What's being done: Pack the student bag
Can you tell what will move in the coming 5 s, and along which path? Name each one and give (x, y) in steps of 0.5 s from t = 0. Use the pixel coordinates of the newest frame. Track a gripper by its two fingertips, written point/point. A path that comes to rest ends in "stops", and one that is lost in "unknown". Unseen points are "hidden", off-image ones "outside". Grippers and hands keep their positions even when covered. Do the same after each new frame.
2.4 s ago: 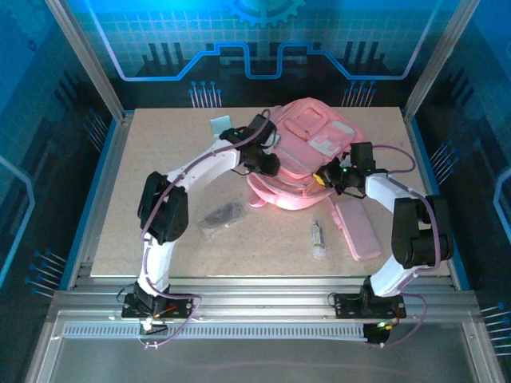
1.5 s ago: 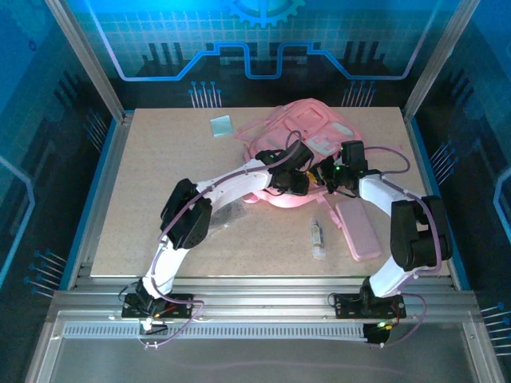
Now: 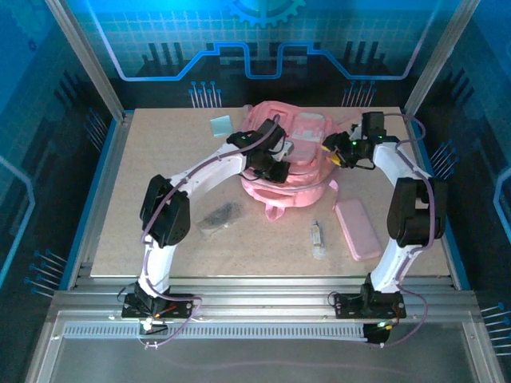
pink backpack: (292, 155) (296, 154) (296, 156) (301, 156) (305, 155) (307, 152) (307, 148) (307, 149) (307, 150) stops
robot's left gripper: (283, 179)/(283, 179) (303, 178)/(303, 178) (304, 186)/(304, 186) (266, 187)/(266, 187) (259, 162)/(259, 162) (277, 174)/(277, 174) (303, 172)/(303, 172) (297, 181)/(297, 181) (272, 158)/(273, 159) (247, 151)/(263, 152) (238, 160)/(263, 157)
robot's right gripper: (322, 147)/(330, 157) (325, 163)/(332, 180) (312, 173)/(312, 174) (322, 173)/(322, 174) (323, 167)/(323, 167) (333, 155)/(341, 166) (325, 164)/(334, 183) (315, 174)/(315, 174) (314, 170)/(314, 170) (306, 166)/(322, 181) (352, 198)/(379, 213)

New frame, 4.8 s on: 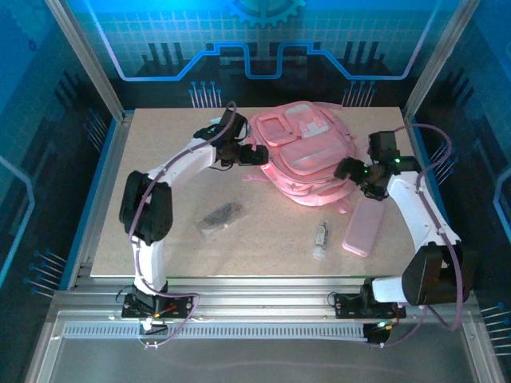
pink pencil case: (364, 225) (364, 225) (363, 224) (367, 211) (364, 197) (357, 183) (349, 168) (329, 158) (302, 151) hidden hidden
robot's left gripper: (238, 161)/(263, 160) (240, 165)/(264, 160) (249, 165)/(272, 161) (281, 153)/(304, 162) (298, 162)/(315, 179) (307, 168)/(307, 168) (293, 130)/(293, 130) (297, 126)/(297, 126) (298, 125)/(298, 125) (304, 128)/(304, 128) (308, 133)/(308, 133)
robot's right gripper: (340, 175)/(365, 190) (353, 219)/(380, 233) (345, 223)/(370, 238) (351, 215)/(371, 228) (356, 201)/(375, 216) (356, 197)/(374, 213) (349, 175)/(364, 191) (307, 142)/(321, 159) (307, 143)/(318, 156) (290, 139)/(295, 145) (310, 150)/(323, 160)

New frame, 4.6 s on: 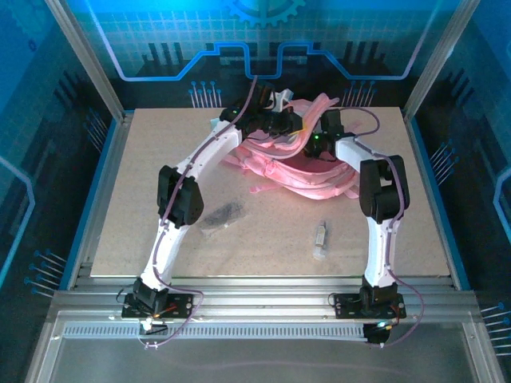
clear plastic stationery packet: (222, 217) (222, 217) (222, 217) (222, 217) (222, 217) (231, 218) (255, 222) stops
robot's left gripper: (304, 128)/(304, 128) (306, 135)/(311, 133) (263, 161)/(285, 156) (203, 190)/(228, 183) (194, 204)/(217, 195) (210, 219)/(234, 212) (245, 234)/(267, 225) (203, 203)/(224, 188) (200, 199)/(220, 184) stops
robot's right gripper: (290, 141)/(295, 147) (314, 152)/(330, 163) (315, 189)/(339, 198) (283, 210)/(310, 213) (267, 217)/(293, 219) (265, 212)/(291, 213) (272, 211)/(299, 213) (254, 223)/(280, 217) (247, 234)/(270, 220) (247, 234)/(265, 223) (251, 230)/(261, 224)

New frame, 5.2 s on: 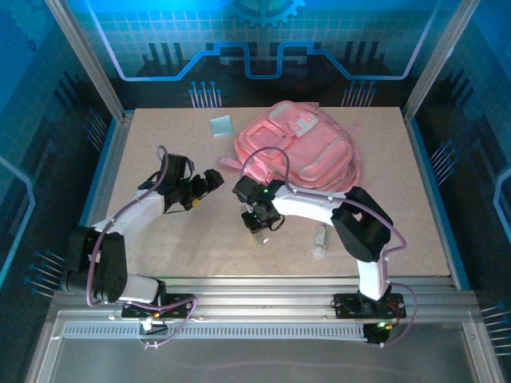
clear plastic stationery packet: (255, 223) (262, 205) (351, 168) (366, 187) (365, 186) (361, 184) (337, 174) hidden hidden hidden hidden
robot's left gripper: (201, 197)/(220, 182) (203, 193)/(223, 179) (251, 168)/(276, 168) (300, 159)/(322, 174) (306, 171)/(312, 177) (307, 161)/(307, 161) (307, 152)/(308, 152) (307, 148)/(307, 148) (306, 146)/(306, 146) (306, 147)/(307, 146) (273, 156)/(287, 150)
robot's right gripper: (254, 227)/(258, 225) (262, 208)/(262, 208) (343, 171)/(343, 171) (363, 190)/(363, 190) (361, 190)/(361, 190) (361, 188)/(361, 188) (332, 171)/(332, 171) (299, 156)/(299, 156) (302, 151)/(317, 165) (340, 151)/(363, 161) (310, 182)/(331, 189)

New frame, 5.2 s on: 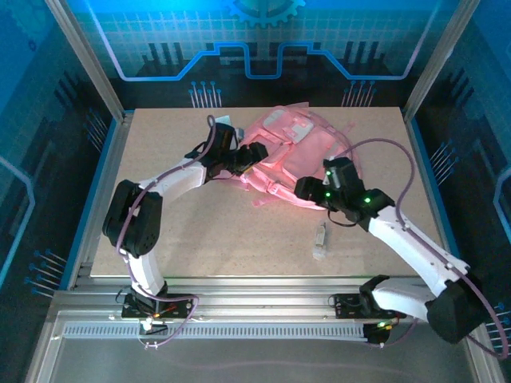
robot's left gripper: (254, 164)/(267, 155) (253, 172)/(264, 162) (253, 171)/(263, 161) (253, 172)/(263, 162) (253, 170)/(263, 160) (253, 168)/(263, 157) (253, 147)/(264, 138) (245, 154)/(257, 145) (242, 162)/(253, 152) (244, 166)/(254, 155) (254, 174)/(265, 164)
robot's right gripper: (299, 187)/(317, 193) (271, 187)/(283, 192) (269, 184)/(277, 187) (278, 186)/(278, 186) (279, 186)/(279, 186) (299, 194)/(299, 194) (311, 200)/(311, 200) (293, 192)/(306, 192) (282, 186)/(293, 185) (289, 188)/(295, 187) (292, 193)/(292, 193)

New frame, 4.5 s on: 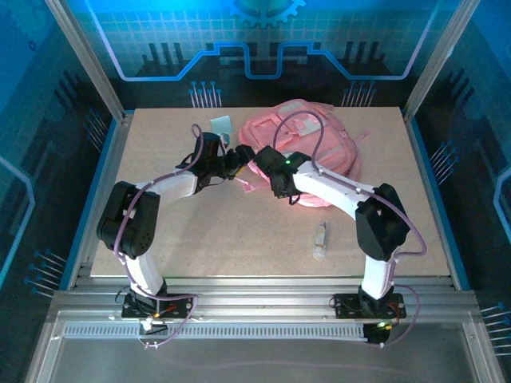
small clear glue bottle: (320, 240) (320, 240) (320, 240) (320, 240) (319, 241) (319, 242) (308, 246) (306, 247) stops
robot's left gripper: (244, 166)/(254, 155) (255, 175)/(266, 165) (271, 183)/(281, 173) (280, 175)/(280, 175) (279, 175)/(279, 174) (271, 167)/(271, 167) (247, 160)/(260, 152) (244, 190)/(256, 177) (259, 183)/(259, 183) (256, 176)/(256, 176) (237, 159)/(250, 146)
robot's right gripper: (289, 188)/(295, 187) (292, 193)/(292, 193) (292, 191)/(292, 191) (298, 194)/(298, 194) (326, 191)/(326, 191) (317, 196)/(317, 196) (295, 198)/(295, 198) (276, 194)/(276, 194) (293, 198)/(293, 198) (327, 194)/(327, 194) (306, 195)/(306, 195)

